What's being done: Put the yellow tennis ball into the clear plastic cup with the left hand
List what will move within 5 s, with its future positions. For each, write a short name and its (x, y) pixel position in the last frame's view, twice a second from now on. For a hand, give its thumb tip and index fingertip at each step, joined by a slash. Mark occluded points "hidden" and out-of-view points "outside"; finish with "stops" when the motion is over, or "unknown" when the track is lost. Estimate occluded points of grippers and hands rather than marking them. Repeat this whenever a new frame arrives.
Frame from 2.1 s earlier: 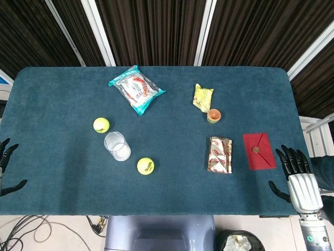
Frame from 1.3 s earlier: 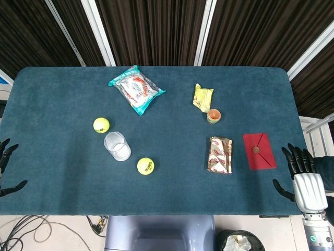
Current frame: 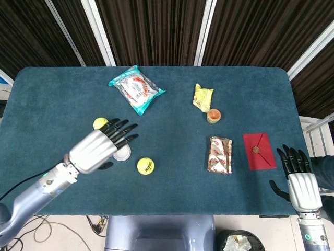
yellow tennis ball: (146, 166) (146, 166) (146, 166) (146, 166) (146, 166) (145, 166) (145, 164) (145, 154) (143, 139) (123, 135) (113, 140)
left robot hand: (113, 164)/(138, 135) (129, 178)/(156, 152) (132, 183)/(158, 159) (134, 182)/(157, 158) (138, 180)/(158, 159) (142, 177)/(157, 161) (144, 174)/(157, 160) (145, 164)/(157, 149) (143, 150)/(155, 133) (125, 146)/(135, 130) (114, 151)/(126, 133)
right robot hand: (270, 180)/(277, 149) (271, 180)/(278, 148) (274, 179)/(282, 147) (276, 179)/(285, 147) (277, 179)/(287, 147) (277, 179)/(287, 147) (278, 179)/(289, 147) (278, 179)/(289, 147) (277, 180)/(286, 148) stops

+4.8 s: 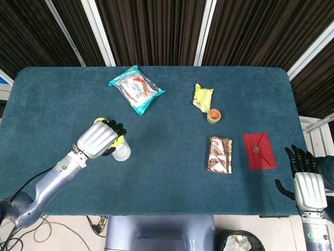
yellow tennis ball: (114, 138) (112, 144) (120, 150) stops
yellow tennis ball: (101, 125) (101, 125) hidden (101, 125) (101, 125) (101, 125) (101, 126) (98, 129) (95, 125) (99, 120) (110, 128)
left robot hand: (115, 149)/(126, 132) (111, 155)/(125, 133) (107, 147)/(120, 125) (82, 138)/(91, 112) (89, 139)/(96, 114) (104, 139)/(112, 114) (102, 140)/(109, 118) (100, 140)/(106, 122) (98, 134)/(103, 116) (102, 130)/(108, 111) (112, 138)/(120, 120)

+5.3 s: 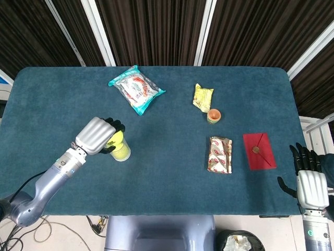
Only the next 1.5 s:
yellow tennis ball: (114, 137) (113, 143) (116, 145) (117, 144)
left robot hand: (115, 147)/(124, 129) (111, 153)/(124, 131) (102, 151)/(115, 126) (72, 155)/(81, 128)

